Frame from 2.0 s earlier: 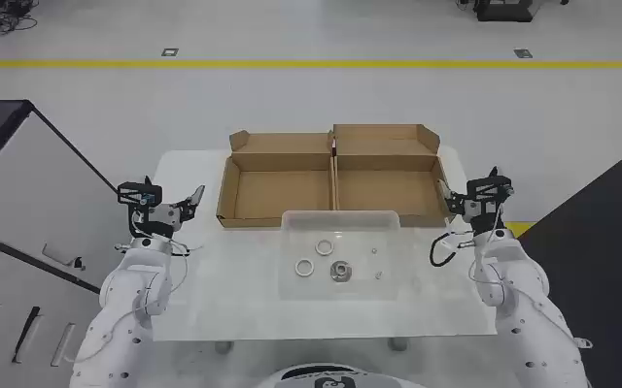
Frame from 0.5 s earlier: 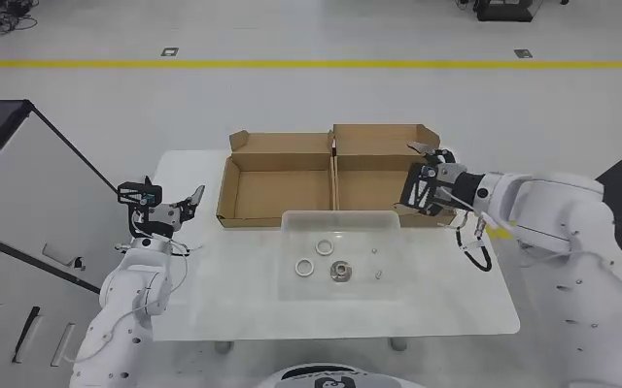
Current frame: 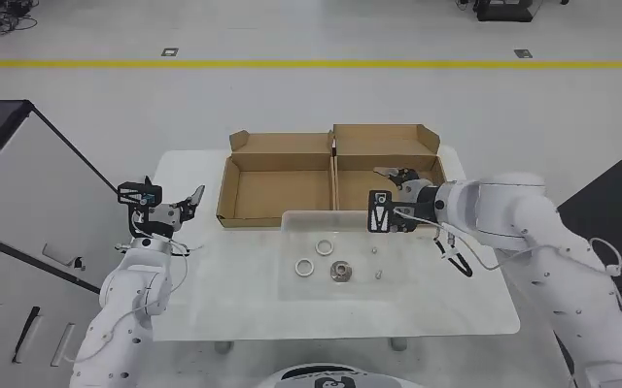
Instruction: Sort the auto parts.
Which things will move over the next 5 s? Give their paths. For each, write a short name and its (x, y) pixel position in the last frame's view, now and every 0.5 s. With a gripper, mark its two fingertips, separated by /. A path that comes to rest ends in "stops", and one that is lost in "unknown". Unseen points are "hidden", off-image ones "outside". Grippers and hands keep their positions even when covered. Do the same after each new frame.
robot's right gripper: (379, 230)/(383, 163) (377, 255)/(373, 188) (383, 273)/(373, 209) (377, 277)/(370, 217) (376, 270)/(373, 229) (380, 276)/(378, 237) (381, 278)/(379, 250) (381, 280)/(380, 254) (380, 281)/(380, 255) (380, 281)/(379, 257) (379, 279)/(379, 260)

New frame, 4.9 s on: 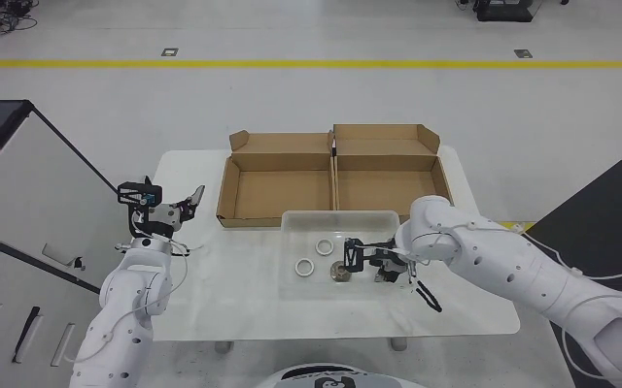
small silver bolt: (378, 275) (375, 267) (371, 260) (364, 245) (351, 222) (336, 203) (334, 196) (357, 199) (375, 202) (375, 202) (383, 204)
robot's right gripper: (379, 280)/(379, 259) (379, 277)/(379, 263) (377, 264)/(377, 263) (365, 240)/(365, 240) (355, 220)/(355, 220) (334, 194)/(334, 193) (321, 189)/(321, 188) (344, 188)/(343, 187) (373, 187)/(372, 186) stops

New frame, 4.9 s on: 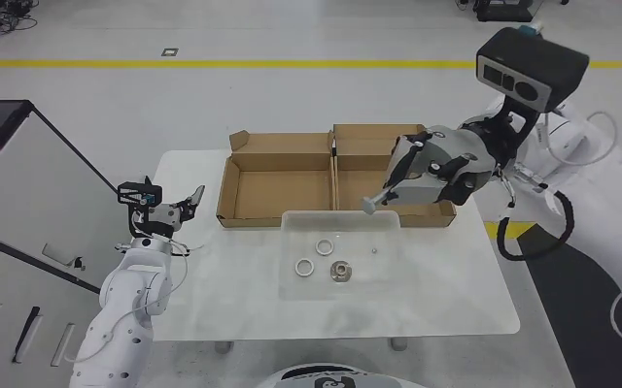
small silver bolt: (375, 202) (416, 215) (407, 216) (419, 228) (412, 233) (405, 243) (447, 252) (477, 255) (477, 255) (477, 255) (460, 239)
robot's right gripper: (373, 187)/(372, 186) (432, 217)/(430, 216) (400, 202)/(399, 202) (409, 212)/(407, 211) (466, 217)/(463, 216) (356, 225)/(355, 224) (456, 236)/(454, 235) (455, 236)/(453, 235) (455, 236)/(453, 235) (455, 236)/(453, 235) (445, 230)/(443, 229)

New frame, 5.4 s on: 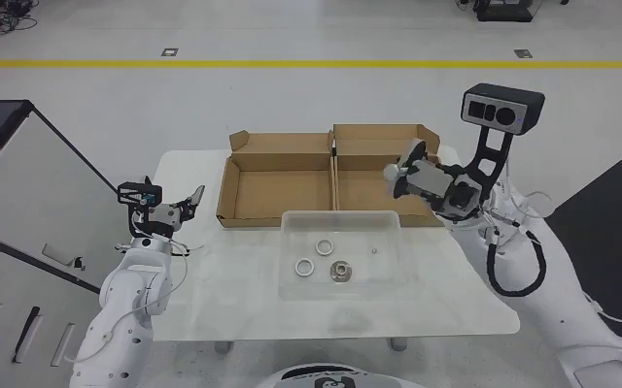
small silver bolt: (394, 173) (392, 161) (391, 149) (390, 137) hidden hidden hidden hidden hidden hidden (413, 192)
robot's right gripper: (391, 167)/(390, 167) (427, 113)/(427, 113) (412, 121)/(412, 122) (395, 136)/(395, 136) (387, 144)/(387, 144) (394, 147)/(394, 147) (415, 158)/(416, 158) (420, 166)/(421, 166) (419, 182)/(419, 182) (418, 188)/(419, 188) (406, 190)/(431, 188)

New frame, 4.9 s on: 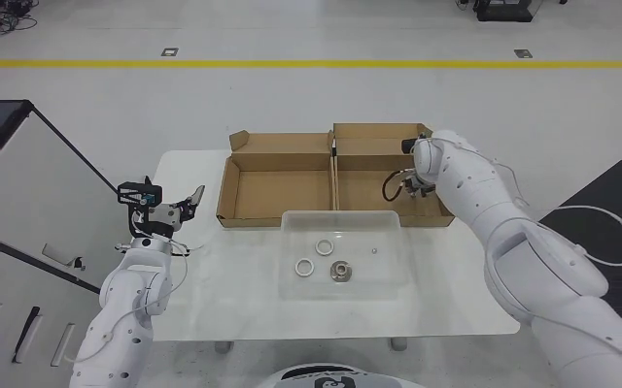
robot's right gripper: (412, 191)/(424, 190) (392, 174)/(440, 169) (383, 156)/(429, 139) (386, 180)/(426, 146) (382, 186)/(419, 149) (366, 222)/(389, 173) (364, 246)/(380, 193) (364, 260)/(378, 207) (364, 266)/(373, 211) (374, 271)/(378, 223) (369, 261)/(372, 238)

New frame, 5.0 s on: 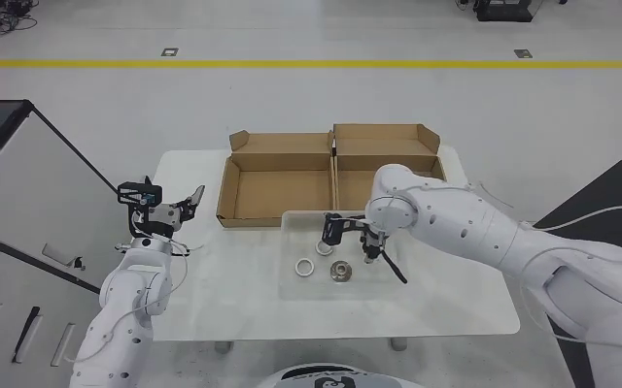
small silver nut: hidden hidden hidden hidden hidden hidden hidden hidden (355, 249) (359, 240) (367, 225)
robot's right gripper: (369, 261)/(372, 238) (367, 259)/(373, 237) (367, 257)/(374, 236) (370, 257)/(377, 238) (371, 257)/(377, 241) (372, 256)/(377, 243) (373, 255)/(378, 243) (376, 247)/(376, 247) (366, 243)/(367, 243) (355, 248)/(355, 248) (367, 232)/(367, 231)

